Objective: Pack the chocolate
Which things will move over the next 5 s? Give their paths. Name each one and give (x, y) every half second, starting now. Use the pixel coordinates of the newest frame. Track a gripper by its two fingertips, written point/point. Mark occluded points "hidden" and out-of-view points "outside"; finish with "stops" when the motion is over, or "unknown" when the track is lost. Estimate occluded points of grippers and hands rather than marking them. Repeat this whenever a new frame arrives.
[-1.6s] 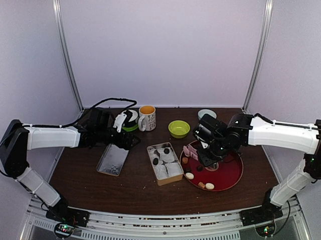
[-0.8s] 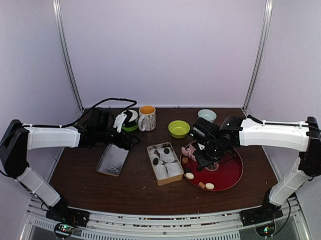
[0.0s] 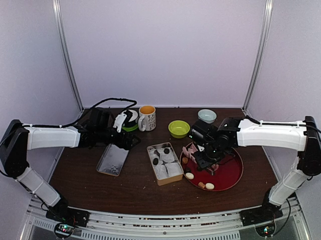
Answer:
pink-tipped tongs: (197, 158) (196, 162) (195, 165) (195, 166) (196, 165) (196, 163) (194, 162) (188, 164) (186, 169) (187, 169) (198, 160)
white chocolate piece: (189, 155) (189, 155) (189, 155) (189, 155) (188, 155) (188, 154) (183, 153) (173, 155) (171, 161) (172, 166) (175, 169)
robot's right gripper: (199, 164)/(206, 161) (198, 167)/(207, 162) (197, 177)/(209, 173) (195, 180)/(204, 177) (198, 176)/(203, 173) (198, 175)/(203, 173) (203, 167)/(207, 165) (194, 176)/(197, 174) (194, 180)/(199, 176) (194, 181)/(199, 176) (204, 172)/(209, 168)

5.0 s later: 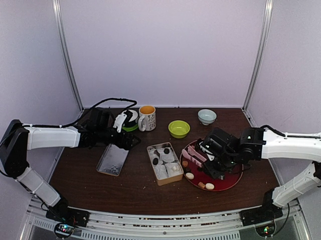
pink-tipped tongs: (199, 160) (206, 165) (212, 170) (211, 171) (210, 169) (203, 164) (187, 166) (177, 172) (176, 172) (188, 164) (210, 160)
dark chocolate piece: (199, 169) (199, 169) (199, 169) (199, 169) (198, 164) hidden hidden hidden (160, 177) stops
robot's right gripper: (205, 171)/(211, 167) (214, 174)/(219, 170) (218, 181)/(224, 177) (216, 182)/(222, 179) (217, 181)/(221, 178) (214, 174)/(218, 171) (194, 175)/(198, 172) (186, 183)/(189, 179) (184, 183)/(189, 177) (191, 171)/(197, 166) (215, 169)/(221, 167)

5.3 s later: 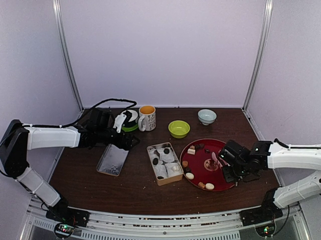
bear-print tin lid: (113, 158) (113, 158) (113, 158) (113, 158) (113, 157) (115, 146) (126, 139) (136, 136) (144, 134) (145, 139) (145, 141)
robot's left gripper: (127, 135)/(139, 141) (122, 136)/(136, 142) (95, 136)/(110, 136) (97, 151)/(105, 151) (101, 157)/(102, 157) (102, 145)/(102, 145) (118, 123)/(118, 123) (130, 128)/(130, 128) (131, 131)/(131, 131) (132, 135)/(132, 135) (132, 136)/(133, 135)
robot's right gripper: (225, 175)/(231, 173) (223, 175)/(233, 173) (209, 154)/(218, 152) (195, 149)/(204, 147) (192, 149)/(201, 147) (186, 147)/(194, 144) (169, 147)/(179, 127) (167, 147)/(171, 125) (161, 143)/(160, 128) (157, 145)/(156, 136) (158, 145)/(157, 142)

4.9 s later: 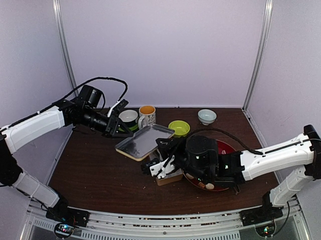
bear-print tin lid: (145, 142) (146, 138) (152, 138) (161, 132) (151, 139) (152, 154) (158, 156) (160, 155) (160, 154) (161, 153) (164, 153)
robot's left gripper: (132, 136)/(133, 135) (128, 128)/(132, 127) (109, 105)/(113, 108) (107, 111)/(114, 113) (117, 136)/(123, 137) (125, 155)/(130, 155) (134, 164)/(139, 164) (141, 168)/(142, 167) (144, 169)/(144, 169) (149, 167)/(150, 166) (151, 164)/(152, 164)
robot's right gripper: (158, 145)/(157, 141) (159, 147)/(158, 145) (165, 150)/(165, 148) (172, 144)/(172, 143) (156, 141)/(157, 141) (157, 152)/(157, 152) (163, 152)/(164, 153) (166, 150)/(167, 150) (167, 150)/(168, 150) (167, 148)/(169, 150) (171, 148)/(175, 150)

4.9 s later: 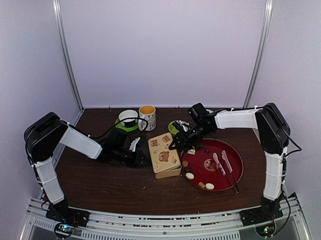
bear-print tin lid: (164, 153) (165, 155) (165, 155) (165, 155) (163, 156) (157, 158) (153, 160) (153, 158) (154, 158) (154, 158) (151, 161)
tan tin box with paper cups: (166, 158) (166, 158) (166, 158) (166, 158) (164, 159) (157, 161) (153, 163) (154, 161) (154, 161) (154, 161) (152, 164)
robot's left gripper: (151, 164)/(152, 164) (150, 163)/(151, 163) (145, 158)/(150, 157) (147, 155)/(151, 154) (148, 154)/(151, 154) (142, 154)/(145, 154) (141, 153)/(144, 152) (143, 151)/(146, 151) stops
robot's right gripper: (170, 148)/(174, 150) (175, 145)/(182, 145) (175, 145)/(184, 145) (173, 147)/(180, 148) (169, 152)/(174, 153) (163, 163)/(167, 164) (165, 157)/(169, 158) (165, 155)/(172, 156) (165, 141)/(176, 142) (157, 139)/(165, 139) (161, 148)/(165, 148)

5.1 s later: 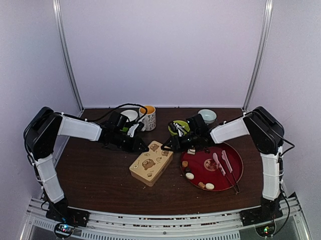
robot's left gripper: (145, 150)/(148, 150) (146, 152)/(148, 152) (146, 152)/(149, 151) (139, 144)/(142, 145) (133, 161)/(133, 161) (137, 157)/(137, 157) (137, 161)/(137, 161) (143, 157)/(143, 157) (140, 152)/(140, 152) (137, 161)/(137, 161) (137, 166)/(137, 166)
robot's right gripper: (162, 148)/(165, 149) (163, 149)/(165, 150) (164, 150)/(167, 151) (170, 147)/(172, 147) (167, 153)/(167, 153) (166, 153)/(166, 153) (162, 162)/(162, 162) (159, 165)/(159, 165) (153, 170)/(154, 170) (143, 176)/(143, 176) (155, 158)/(155, 158)

